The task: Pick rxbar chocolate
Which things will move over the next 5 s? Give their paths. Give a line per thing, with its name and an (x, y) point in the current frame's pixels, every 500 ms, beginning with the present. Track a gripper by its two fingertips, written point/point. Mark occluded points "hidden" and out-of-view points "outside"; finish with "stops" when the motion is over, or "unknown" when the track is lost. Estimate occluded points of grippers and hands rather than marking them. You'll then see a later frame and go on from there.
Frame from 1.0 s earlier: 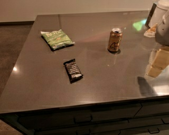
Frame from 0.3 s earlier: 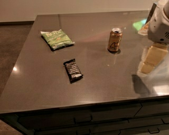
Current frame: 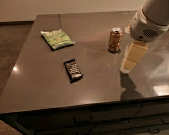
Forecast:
black chocolate RXBAR: (73, 71) (73, 71) (73, 71) (73, 71) (73, 71) (73, 71) (73, 71) (73, 71) (73, 71) (74, 68) (74, 64)
robot gripper: (124, 72)/(125, 31) (99, 70)/(105, 32) (82, 71)/(92, 36) (69, 73)/(83, 41) (63, 75)/(81, 45) (62, 78)/(82, 50) (61, 80)/(83, 55) (65, 79)/(80, 62) (68, 76)/(77, 67) (71, 74)/(75, 68) (72, 69)/(75, 64)

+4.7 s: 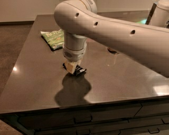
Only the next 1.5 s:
black chocolate RXBAR: (74, 67) (74, 62) (74, 56) (74, 52)
robot gripper: (72, 73)/(75, 68) (72, 67)/(75, 62) (72, 62)/(75, 57) (72, 58)/(75, 53)

